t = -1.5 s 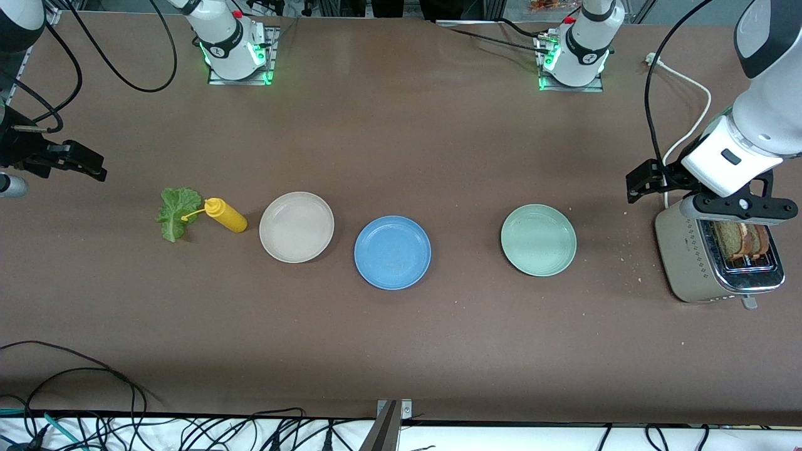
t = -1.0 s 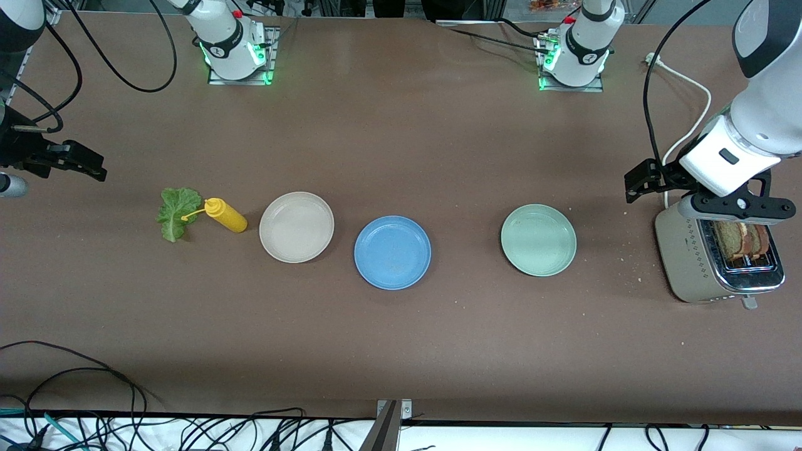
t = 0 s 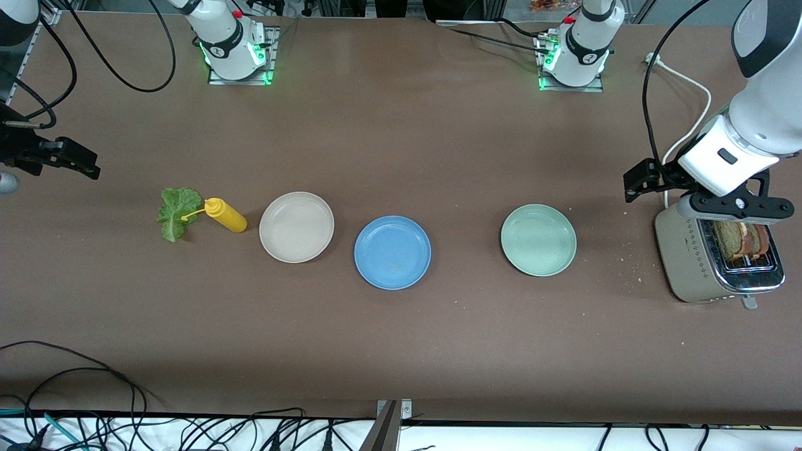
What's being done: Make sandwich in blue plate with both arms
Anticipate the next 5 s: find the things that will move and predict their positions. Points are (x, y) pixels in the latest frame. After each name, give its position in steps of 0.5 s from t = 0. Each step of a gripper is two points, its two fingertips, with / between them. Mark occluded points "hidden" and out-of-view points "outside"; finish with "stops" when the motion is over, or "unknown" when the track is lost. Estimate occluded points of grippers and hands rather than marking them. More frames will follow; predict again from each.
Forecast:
robot's left gripper: (628, 197)/(679, 201) (628, 197)/(679, 201) (638, 199)/(689, 202) (634, 194)/(685, 196) (633, 198)/(681, 200) (636, 200)/(684, 202) (638, 201)/(686, 202) (638, 202)/(685, 203) (654, 205)/(699, 203) stops

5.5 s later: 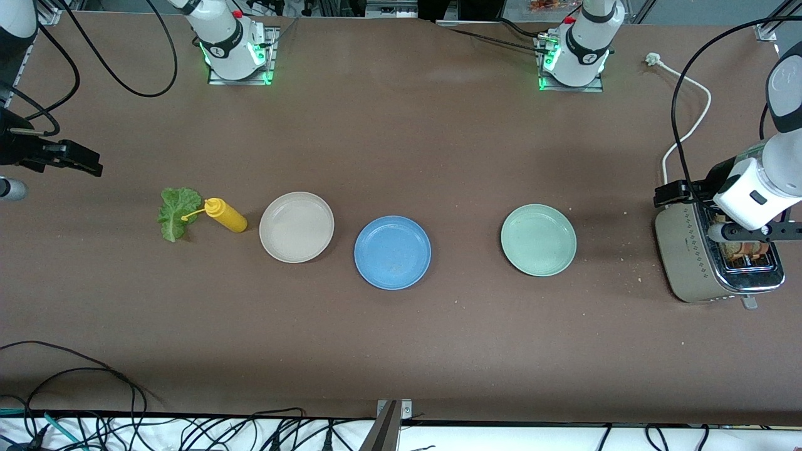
robot's left gripper: (657, 202)/(703, 201) (657, 202)/(704, 201) (659, 202)/(705, 201) (660, 202)/(706, 201) (682, 204)/(727, 200) (717, 212)/(759, 207) (714, 229)/(751, 224) (719, 230)/(754, 226) (718, 230)/(754, 228) (716, 231)/(746, 229) (729, 230)/(734, 230)

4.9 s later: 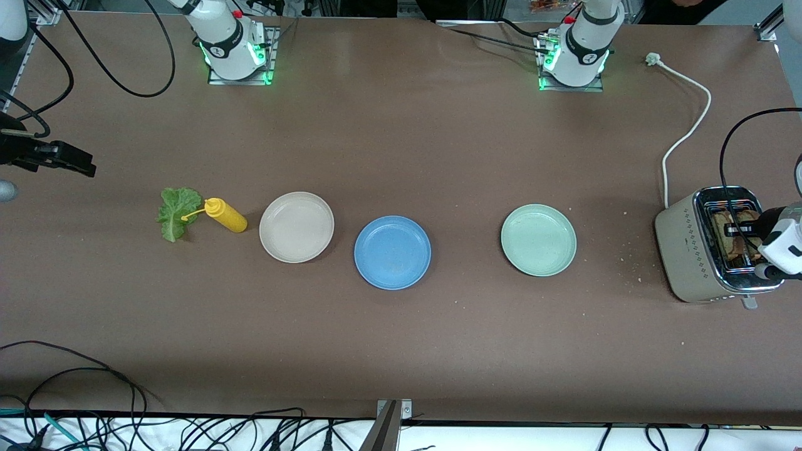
bread slice: (727, 234) (727, 235) (688, 226) (628, 216) (489, 231) (394, 238) (364, 238) (369, 246) (375, 255) (377, 255) (383, 254)
robot's left gripper: (726, 230)/(736, 230) (734, 231)/(739, 231) (742, 206)/(746, 206) (646, 202)/(649, 201) (499, 216)/(502, 215) (397, 224)/(400, 223) (366, 225)/(368, 224) (372, 233)/(375, 232) (378, 241)/(380, 240) (378, 240)/(381, 239) (389, 239)/(392, 237)
robot's right gripper: (38, 167)/(91, 172) (38, 167)/(91, 172) (38, 167)/(91, 172) (38, 167)/(91, 172) (39, 167)/(91, 172) (36, 165)/(87, 170) (16, 161)/(65, 170) (27, 166)/(75, 174) (52, 174)/(99, 180) (54, 175)/(101, 181) (62, 180)/(108, 186)

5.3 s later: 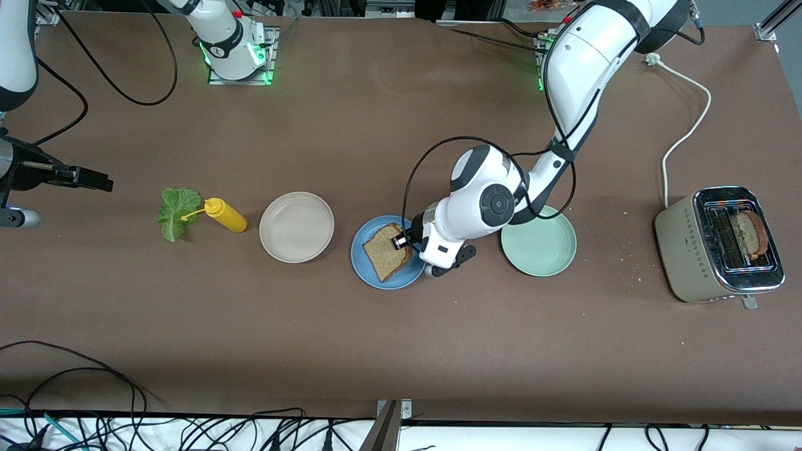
green lettuce leaf: (179, 212) (179, 212) (179, 212) (179, 212) (179, 212) (179, 212) (175, 211) (170, 211) (160, 208) (136, 199) (170, 200)
robot's left gripper: (392, 240)/(404, 234) (400, 231)/(429, 217) (451, 241)/(484, 226) (553, 240)/(592, 224) (636, 232)/(681, 222) (652, 232)/(697, 223) (655, 228)/(700, 219) (664, 223)/(710, 215) stops
robot's right gripper: (63, 181)/(109, 186) (63, 181)/(109, 186) (63, 181)/(108, 186) (64, 182)/(109, 187) (100, 212)/(140, 217) (119, 210)/(153, 217) (146, 207)/(177, 213) (157, 215)/(175, 219) (156, 221)/(160, 221) (132, 211)/(137, 212) (138, 199)/(143, 201)

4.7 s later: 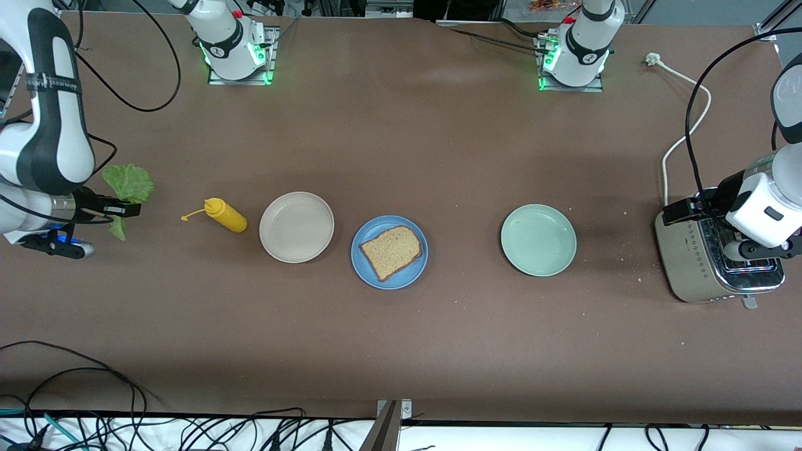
green lettuce leaf: (127, 195) (200, 203) (269, 212) (309, 229) (349, 246) (385, 261) stops
robot's left gripper: (665, 220)/(713, 215) (670, 218)/(718, 213) (668, 218)/(715, 213) (667, 218)/(714, 214) (667, 218)/(714, 214) (667, 218)/(714, 214) (702, 216)/(749, 213) (758, 209)/outside (752, 231)/(792, 224) (736, 232)/(771, 227) (747, 225)/(755, 223)
robot's right gripper: (125, 203)/(130, 204) (168, 199)/(172, 201) (269, 221)/(273, 225) (363, 253)/(365, 257) (376, 249)/(383, 262) (365, 249)/(378, 277) (331, 245)/(351, 272) (285, 234)/(312, 260) (187, 229)/(228, 245) (116, 213)/(163, 217) (114, 205)/(159, 206)

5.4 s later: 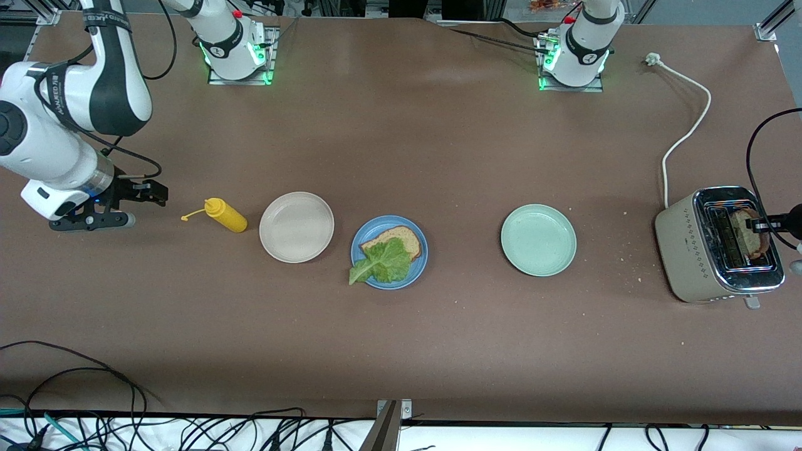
bread slice: (749, 233) (760, 213) (752, 197) (678, 193) (583, 202) (474, 234) (408, 253) (385, 256) (380, 256) (384, 256) (387, 256)
yellow mustard bottle: (224, 214) (224, 214) (224, 214) (224, 214) (224, 214) (224, 214) (224, 214) (224, 214) (223, 219) (214, 233) (207, 243)
robot's left gripper: (749, 223)/(755, 222) (781, 202)/(785, 201) (777, 168)/(781, 168) (684, 169)/(688, 169) (592, 180)/(595, 179) (475, 215)/(478, 214) (407, 232)/(409, 231) (380, 238)/(382, 237) (382, 236)/(384, 235) (382, 239)/(391, 234) (384, 241)/(410, 226)
robot's right gripper: (118, 205)/(161, 203) (115, 206)/(151, 195) (116, 215)/(145, 197) (154, 224)/(171, 196) (176, 226)/(186, 194) (183, 234)/(193, 202) (199, 239)/(209, 207) (216, 237)/(224, 206) (235, 236)/(240, 210) (238, 232)/(240, 224) (214, 249)/(215, 242)

